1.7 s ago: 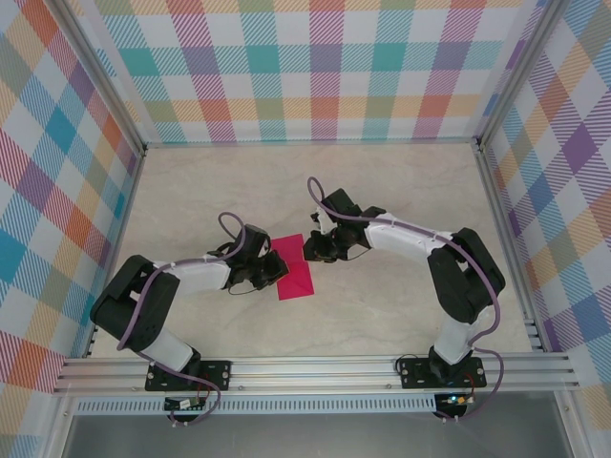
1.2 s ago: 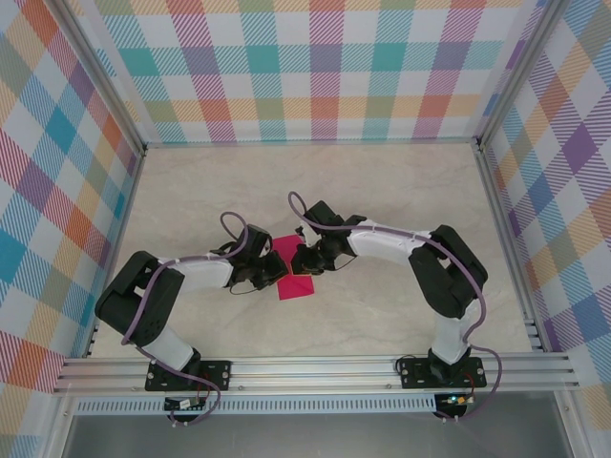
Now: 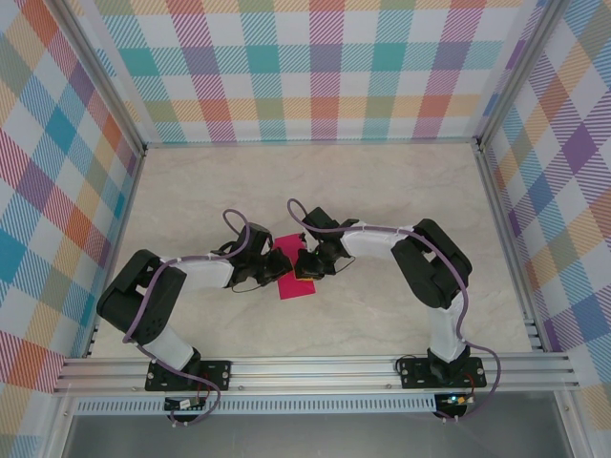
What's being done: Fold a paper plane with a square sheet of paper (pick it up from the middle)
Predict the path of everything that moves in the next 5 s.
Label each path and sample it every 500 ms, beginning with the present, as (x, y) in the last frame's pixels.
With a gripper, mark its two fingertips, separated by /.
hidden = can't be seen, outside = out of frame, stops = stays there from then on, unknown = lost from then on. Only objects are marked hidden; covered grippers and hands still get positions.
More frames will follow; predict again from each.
robot's left gripper: (291, 269)/(292, 269) (290, 271)/(290, 271) (289, 271)/(290, 271) (288, 271)/(289, 271) (288, 271)/(289, 271) (288, 271)/(289, 271) (286, 272)/(291, 268) (277, 269)/(286, 263) (280, 273)/(289, 266) (284, 271)/(291, 267) (288, 268)/(290, 267)
robot's right gripper: (297, 279)/(300, 279) (295, 278)/(298, 278) (297, 281)/(299, 281) (307, 289)/(309, 289) (299, 282)/(301, 282) (310, 293)/(312, 293) (311, 275)/(320, 275) (299, 263)/(308, 263) (305, 262)/(308, 263) (307, 263)/(310, 264) (304, 258)/(317, 260)

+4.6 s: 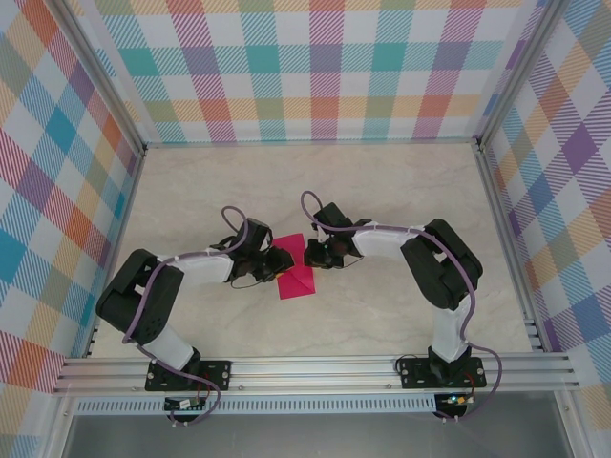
red sheet of paper: (293, 266) (293, 264) (279, 241) (233, 223) (263, 246) (272, 245) (292, 254) (299, 259) (300, 260) (301, 261) (307, 263)
robot's left gripper: (286, 269)/(292, 265) (288, 266)/(289, 266) (271, 236)/(271, 236) (253, 221)/(253, 221) (280, 246)/(280, 246) (298, 258)/(307, 261) (306, 258)/(323, 261) (261, 248)/(288, 242) (216, 270)/(246, 254) (217, 271)/(247, 254) (237, 267)/(262, 252)
robot's right gripper: (307, 263)/(310, 263) (304, 252)/(321, 255) (332, 237)/(363, 242) (357, 243)/(388, 254) (378, 246)/(409, 262) (383, 249)/(414, 265) (375, 243)/(406, 258) (326, 234)/(351, 240) (276, 254)/(288, 255) (279, 266)/(289, 265) (291, 275)/(303, 271)

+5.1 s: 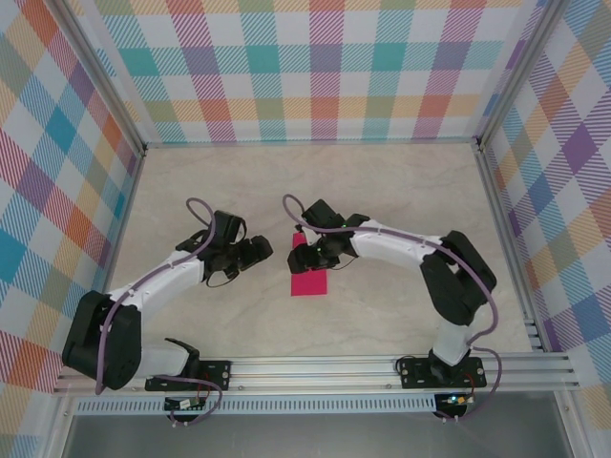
robot's left gripper: (246, 265)/(268, 252) (295, 258)/(304, 254) (296, 259)/(305, 255) (301, 254)/(309, 250) (301, 258)/(309, 255) (300, 255)/(308, 251) (297, 251)/(306, 247) (298, 261)/(307, 258) stops
robot's right gripper: (293, 269)/(309, 266) (323, 275)/(341, 282) (317, 283)/(330, 289) (321, 288)/(325, 291) (318, 285)/(329, 292) (318, 287)/(330, 294) (315, 287)/(329, 295) (316, 284)/(331, 292) (316, 283)/(330, 290) (314, 285)/(328, 292) (310, 285)/(320, 291)

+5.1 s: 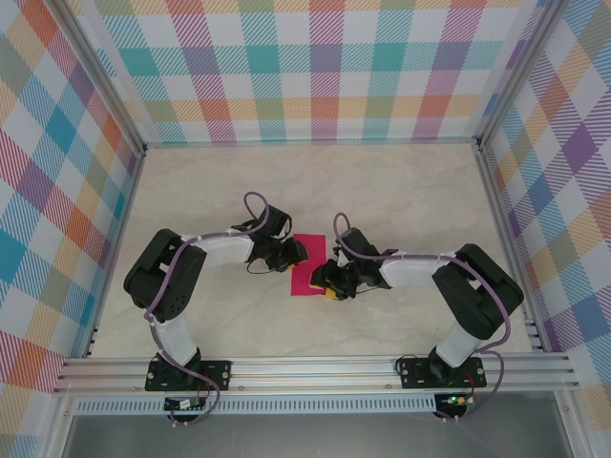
robot's left gripper: (297, 264)/(305, 260) (297, 264)/(305, 260) (297, 264)/(305, 260) (295, 255)/(302, 251) (295, 257)/(302, 254) (295, 257)/(301, 254) (294, 249)/(295, 248) stops
robot's right gripper: (311, 286)/(321, 292) (320, 287)/(321, 288) (310, 272)/(310, 272) (306, 269)/(306, 270) (303, 269)/(304, 270) stops

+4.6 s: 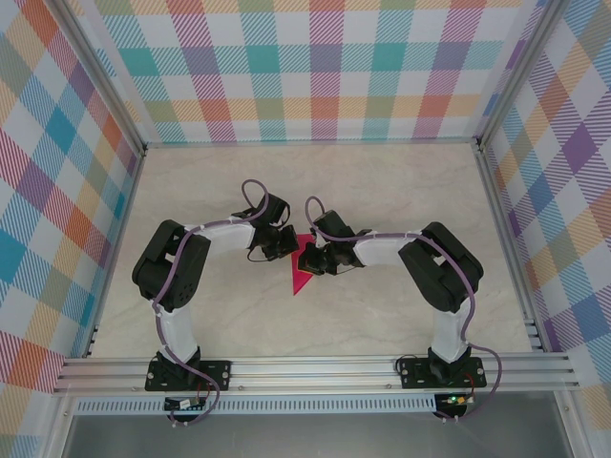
robot's left gripper: (294, 250)/(295, 249) (294, 250)/(295, 250) (276, 236)/(279, 235) (279, 251)/(281, 250) (294, 259)/(295, 259) (296, 266)/(296, 266) stops
robot's right gripper: (299, 268)/(300, 269) (299, 269)/(301, 270) (294, 267)/(301, 270) (295, 267)/(301, 269) (300, 269)/(300, 269) (300, 269)/(300, 269) (303, 270)/(303, 270) (309, 268)/(309, 268) (313, 269)/(313, 269) (320, 263)/(320, 263) (324, 252)/(324, 252)

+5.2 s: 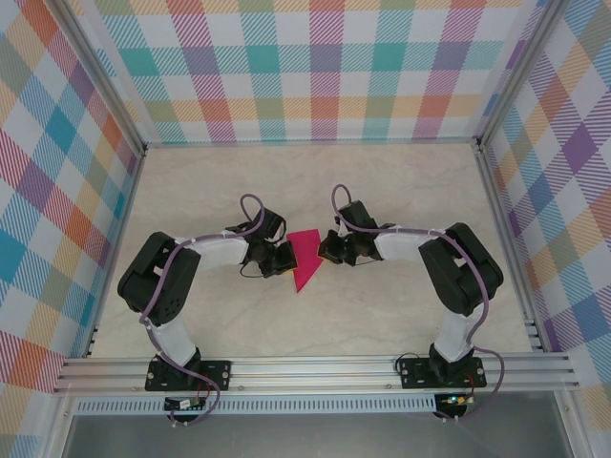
robot's left gripper: (294, 268)/(294, 268) (294, 268)/(294, 268) (294, 268)/(294, 268) (294, 268)/(294, 268) (294, 268)/(294, 268) (294, 268)/(294, 268) (294, 268)/(294, 268) (294, 268)/(294, 268) (294, 268)/(294, 268) (294, 266)/(296, 265) (301, 288)/(301, 288)
robot's right gripper: (319, 255)/(319, 255) (327, 258)/(327, 258) (301, 280)/(301, 280) (301, 284)/(301, 284) (302, 286)/(302, 286) (297, 293)/(297, 293) (299, 283)/(299, 283) (301, 284)/(301, 284) (308, 277)/(308, 277) stops

